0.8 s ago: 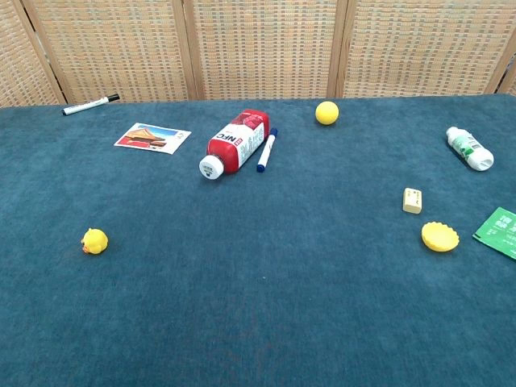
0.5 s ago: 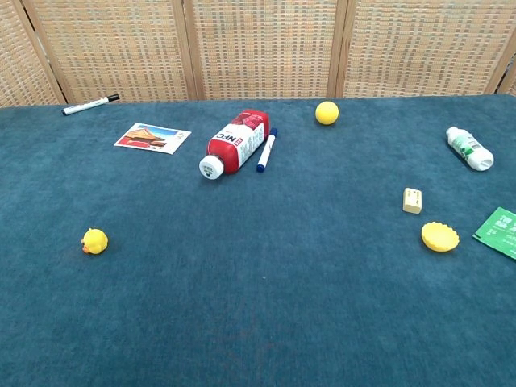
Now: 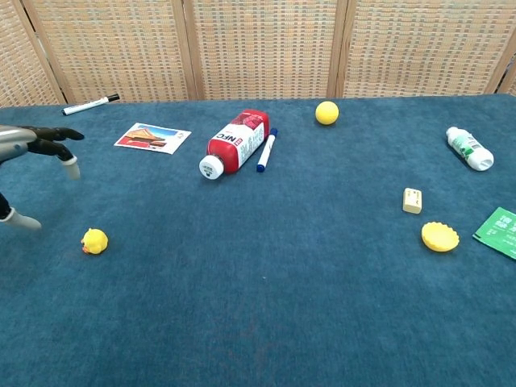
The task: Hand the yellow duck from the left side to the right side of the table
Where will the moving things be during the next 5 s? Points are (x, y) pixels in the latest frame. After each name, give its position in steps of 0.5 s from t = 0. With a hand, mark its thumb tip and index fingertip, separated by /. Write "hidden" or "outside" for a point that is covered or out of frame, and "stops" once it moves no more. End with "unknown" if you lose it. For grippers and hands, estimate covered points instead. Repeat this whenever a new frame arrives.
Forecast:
small yellow duck: (94, 241) (94, 241) (97, 240) (140, 210) (212, 204) (274, 237) (277, 249) stops
left robot hand: (40, 226)/(77, 177) (85, 243)/(108, 213) (88, 247)/(103, 224) (131, 218)/(143, 197) (202, 210)/(216, 191) (262, 241)/(282, 222) (255, 238)/(300, 196) (165, 180)/(221, 99) outside outside outside
right robot hand: outside outside outside outside outside outside outside outside outside (363, 244)/(292, 191) (282, 236)/(246, 213)

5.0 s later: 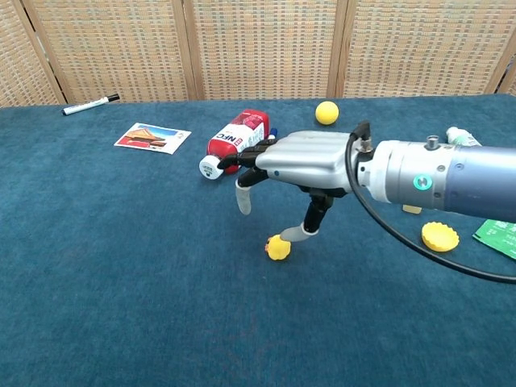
small yellow duck: (278, 247) (279, 245) (279, 244) (279, 244) (284, 247) (291, 234) (375, 206) (431, 204) (435, 221) (441, 229) (440, 231)
right robot hand: (282, 236)/(246, 213) (281, 245)/(248, 224) (280, 251)/(248, 231) (293, 248)/(264, 230) (296, 254)/(273, 238) (301, 242)/(282, 226) (384, 215)/(365, 198) (441, 214)/(420, 197) (446, 230)/(426, 212) (452, 238)/(432, 220) (452, 239)/(420, 218)

